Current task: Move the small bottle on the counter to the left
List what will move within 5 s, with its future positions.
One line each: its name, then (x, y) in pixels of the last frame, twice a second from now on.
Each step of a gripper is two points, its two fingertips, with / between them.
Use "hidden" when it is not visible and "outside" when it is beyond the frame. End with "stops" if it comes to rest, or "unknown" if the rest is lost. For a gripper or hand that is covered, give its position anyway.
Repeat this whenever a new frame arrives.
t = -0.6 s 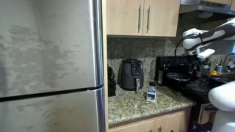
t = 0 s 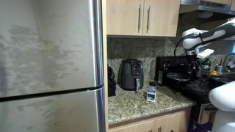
gripper: (197, 71)/(191, 75) (197, 71)/(191, 75) (177, 75)/(173, 78) (174, 74)/(171, 78) (179, 73)/(176, 75) (161, 77)/(160, 80) (155, 77)/(155, 81) (152, 81)/(150, 84) (152, 84)/(151, 87) stops

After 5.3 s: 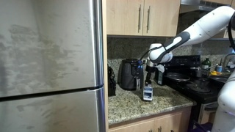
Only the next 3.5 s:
small clear bottle with black cap: (148, 91) (138, 86) (130, 85) (122, 85) (115, 86) (114, 94) (113, 97) (112, 97)
gripper: (147, 83)/(147, 85) (137, 76)/(137, 79) (133, 78)/(133, 81) (115, 74)/(115, 76) (113, 77)/(113, 80) (113, 86)/(113, 89) (111, 87)/(110, 91) (111, 74)/(111, 80)

